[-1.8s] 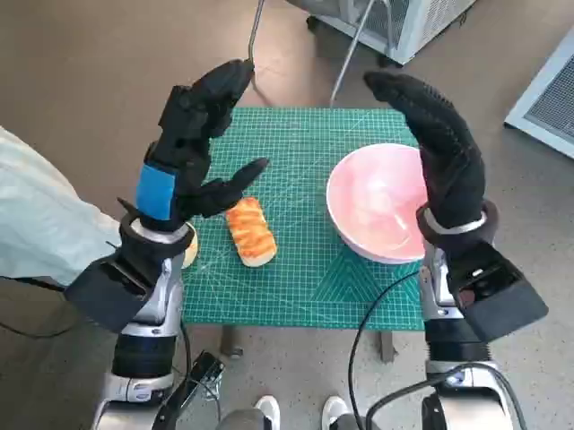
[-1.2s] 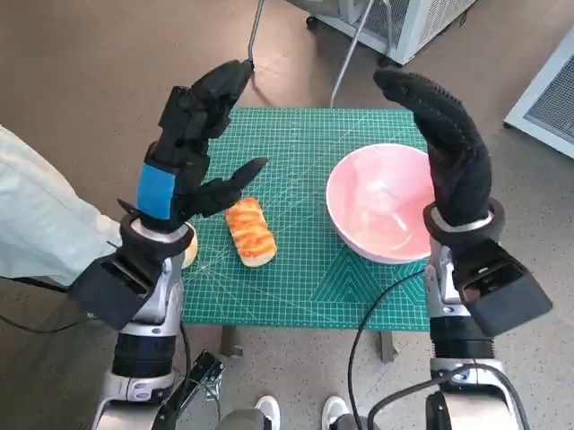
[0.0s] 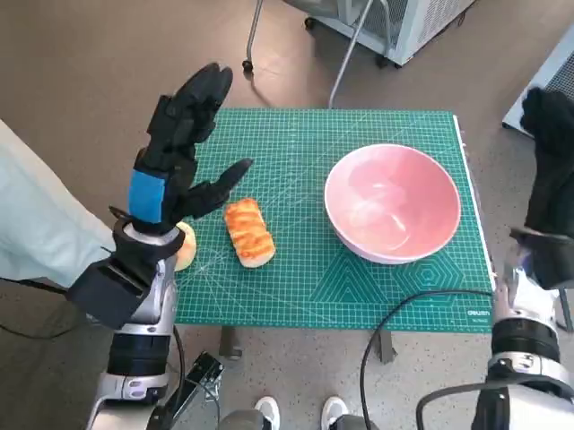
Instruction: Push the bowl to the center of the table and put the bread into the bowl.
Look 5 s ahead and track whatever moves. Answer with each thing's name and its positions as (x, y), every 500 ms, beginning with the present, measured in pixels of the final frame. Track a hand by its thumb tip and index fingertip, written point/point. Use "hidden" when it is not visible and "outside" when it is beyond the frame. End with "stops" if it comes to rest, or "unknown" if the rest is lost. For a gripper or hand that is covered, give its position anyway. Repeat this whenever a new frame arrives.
pink bowl: (393, 203) (380, 205) (368, 206) (356, 206) (348, 202) (339, 198) (333, 195) stops
left robot hand: (250, 161)/(229, 70) (247, 163)/(225, 73) (243, 166)/(222, 76) (238, 169)/(218, 80) (226, 178)/(210, 93) (213, 187)/(203, 106) (203, 199)/(205, 125) (204, 225)/(244, 170) (210, 236)/(260, 194) (214, 242)/(265, 210) (222, 248)/(274, 221)
right robot hand: (571, 115)/(533, 90) (536, 130)/(498, 112) (500, 145)/(463, 133) (471, 153)/(434, 145) (469, 130)/(431, 119) (467, 107)/(428, 94) (474, 85)/(423, 65) (511, 71)/(406, 27) (511, 89)/(395, 36) (513, 106)/(390, 48) (511, 113)/(391, 54)

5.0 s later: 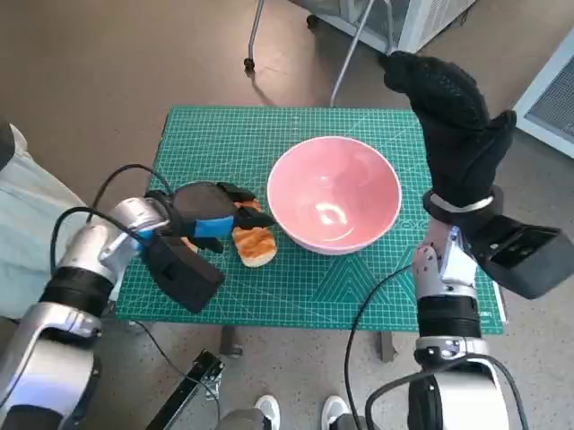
long striped bread: (251, 231) (251, 231) (247, 230) (212, 219) (191, 154) (244, 150) (307, 166) (330, 183) (328, 197) (328, 205) (328, 205)
left robot hand: (222, 248)/(274, 221) (234, 247)/(274, 223) (230, 246)/(271, 228) (198, 235)/(237, 214) (172, 173)/(218, 142) (223, 163)/(275, 138) (285, 173)/(340, 154) (309, 189)/(360, 168) (306, 189)/(360, 150) (283, 186)/(337, 129) (244, 199)/(294, 136)
right robot hand: (511, 113)/(391, 54) (510, 117)/(391, 58) (507, 123)/(388, 66) (508, 124)/(390, 68) (509, 124)/(390, 69) (511, 122)/(391, 68) (515, 122)/(394, 66) (522, 126)/(398, 67) stops

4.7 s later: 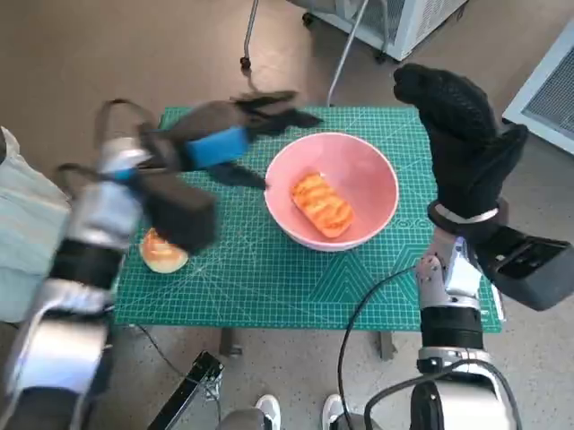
round bread bun: (173, 245) (173, 245) (173, 245) (173, 245) (173, 245) (174, 237) (172, 196) (239, 140) (313, 147) (329, 189) (318, 214)
left robot hand: (266, 185)/(320, 121) (228, 209)/(277, 147) (190, 234)/(233, 172) (152, 258)/(189, 198) (161, 261)/(202, 216) (164, 256)/(206, 224) (170, 220)/(201, 183) (238, 169)/(270, 127) (309, 174)/(349, 138) (327, 197)/(372, 163) (328, 194)/(376, 144)
right robot hand: (524, 127)/(399, 68) (518, 127)/(395, 71) (513, 128)/(391, 74) (508, 128)/(387, 77) (513, 126)/(388, 74) (516, 127)/(388, 73) (523, 125)/(395, 72) (514, 122)/(389, 72) (512, 120)/(387, 71) (519, 122)/(393, 70) (523, 123)/(396, 72)

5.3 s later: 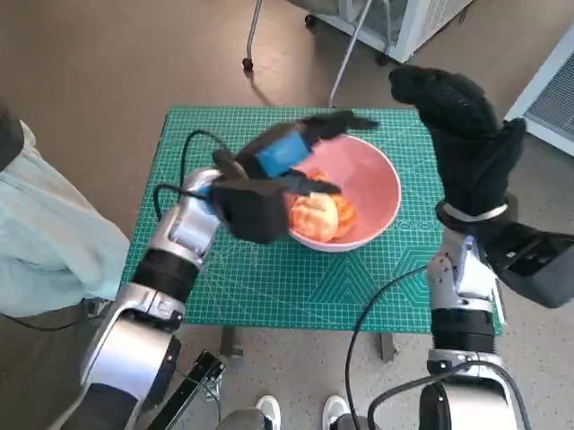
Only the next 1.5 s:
left robot hand: (339, 190)/(378, 125) (313, 164)/(322, 81) (294, 151)/(281, 54) (285, 157)/(268, 53)
right robot hand: (521, 121)/(395, 70) (510, 117)/(384, 64) (491, 112)/(369, 59) (465, 107)/(352, 56)

